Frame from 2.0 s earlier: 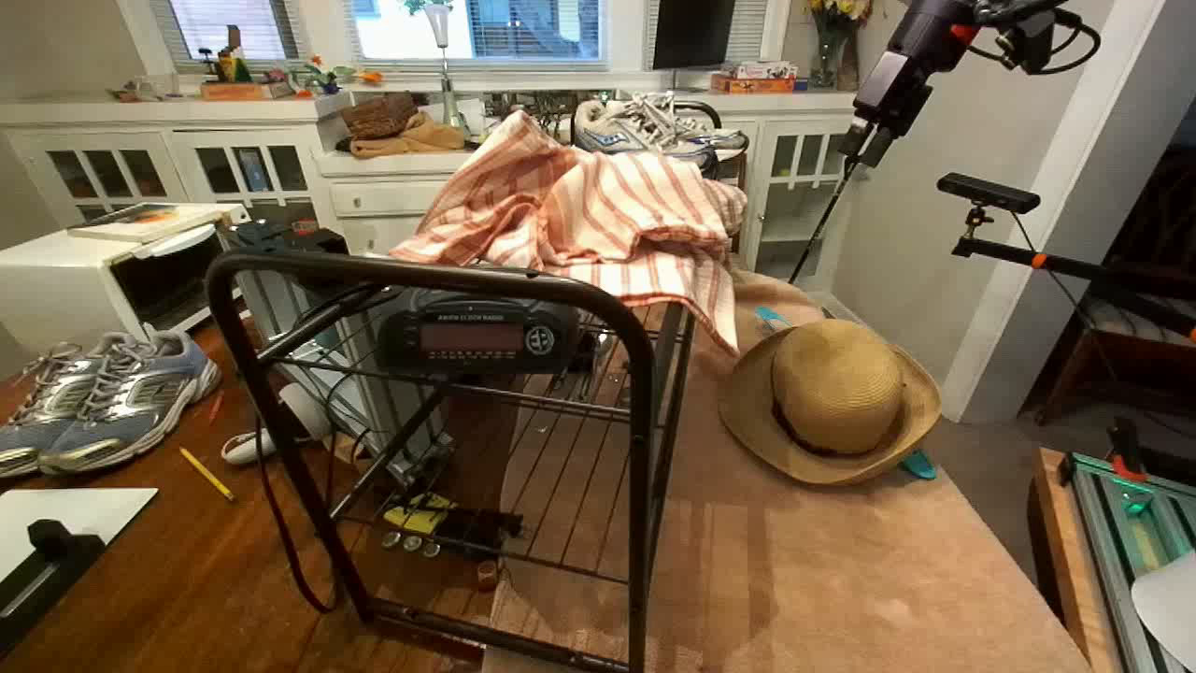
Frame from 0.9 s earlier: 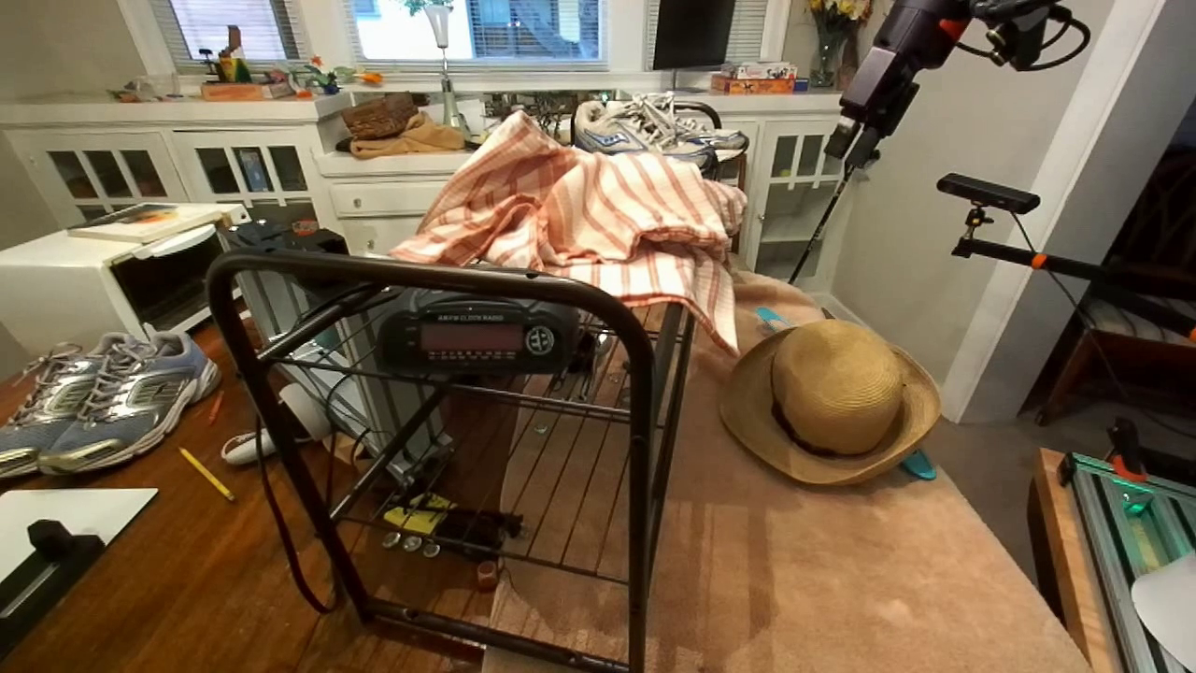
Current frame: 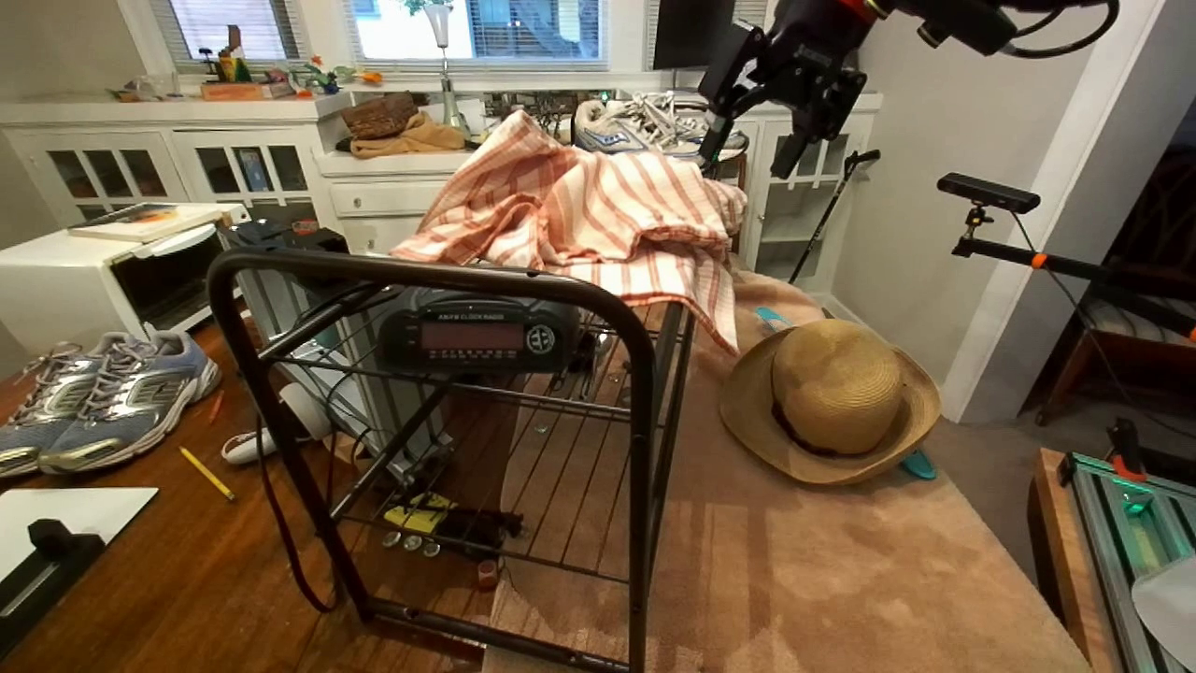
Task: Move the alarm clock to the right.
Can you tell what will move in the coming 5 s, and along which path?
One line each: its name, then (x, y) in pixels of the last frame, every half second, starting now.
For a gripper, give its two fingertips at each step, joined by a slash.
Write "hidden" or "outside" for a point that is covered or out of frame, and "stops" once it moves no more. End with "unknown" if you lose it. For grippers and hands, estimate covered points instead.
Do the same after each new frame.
gripper: (774, 176)/(708, 162) (763, 179)/(696, 165) (748, 200)/(674, 188) (691, 225)/(600, 224) (605, 237)/(508, 238) (546, 254)/(446, 252) (544, 256)/(444, 255) (524, 278)/(424, 280) (528, 282)/(431, 288) (526, 276)/(428, 286) (516, 295)/(435, 305)

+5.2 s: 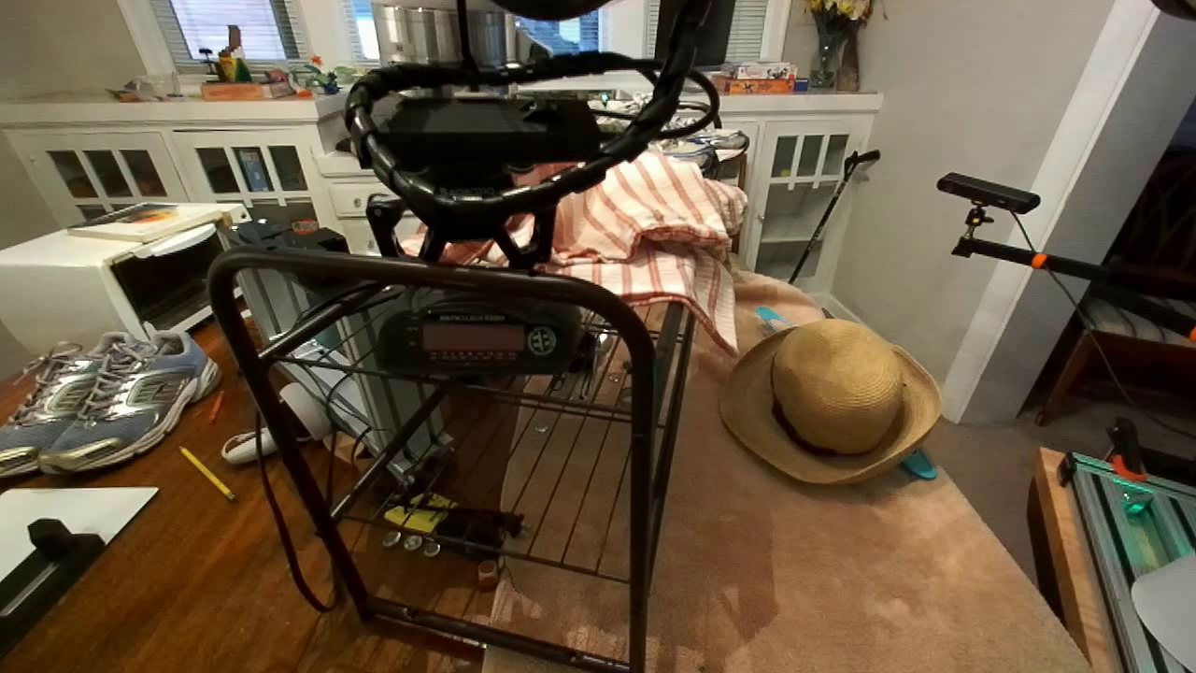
black digital alarm clock: (476, 329) (475, 331) (475, 331) (478, 329) (481, 328) (479, 329) (476, 331) (476, 331) (474, 329) (468, 326) (453, 283)
gripper: (514, 302)/(440, 311) (501, 306)/(455, 312) (500, 306)/(456, 311) (500, 305)/(456, 310) (503, 295)/(443, 302) (484, 270)/(415, 275) (489, 272)/(422, 278) (490, 288)/(433, 295) (471, 300)/(462, 302) (466, 294)/(460, 294) (444, 256)/(438, 256)

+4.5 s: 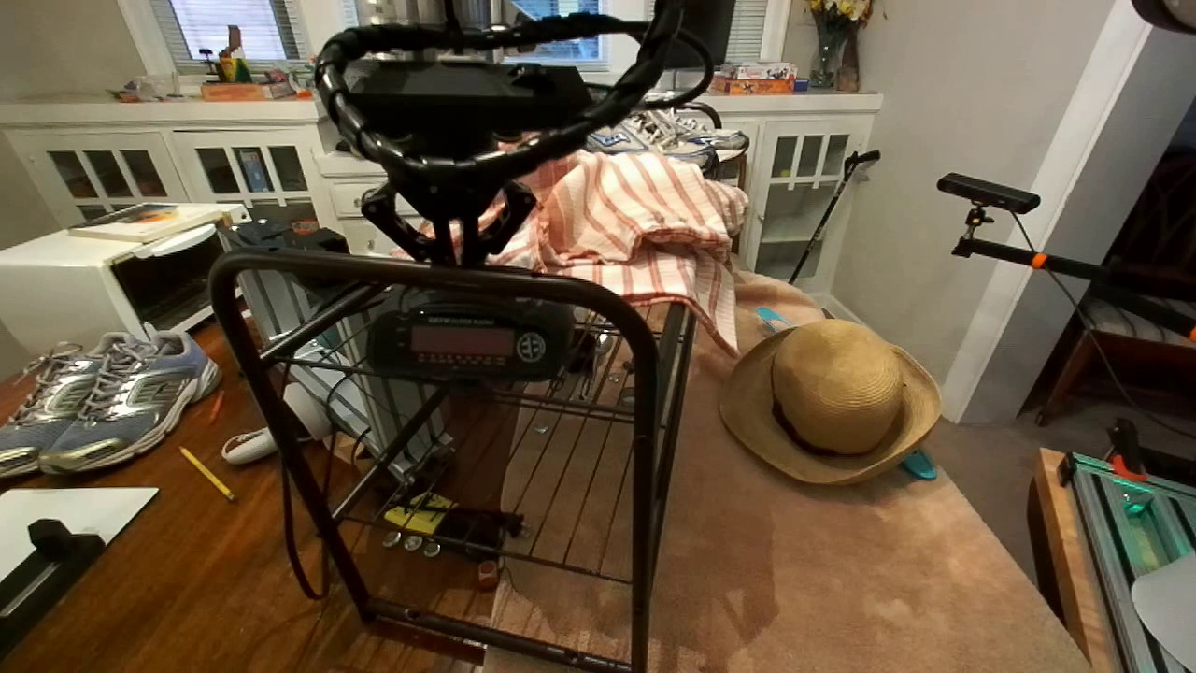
black digital alarm clock: (469, 329) (454, 286) (439, 243) (480, 221) (530, 201) (578, 185) (616, 196) (645, 199) (645, 210) (635, 225) (628, 236)
gripper: (467, 295)/(462, 296) (445, 259)/(439, 259) (425, 207)/(418, 206) (451, 158)/(445, 158) (515, 143)/(509, 143) (539, 165)/(535, 166) (563, 182)/(559, 183) (593, 179)/(590, 180) (569, 213)/(567, 215) (556, 191)/(537, 208) (543, 106)/(503, 122)

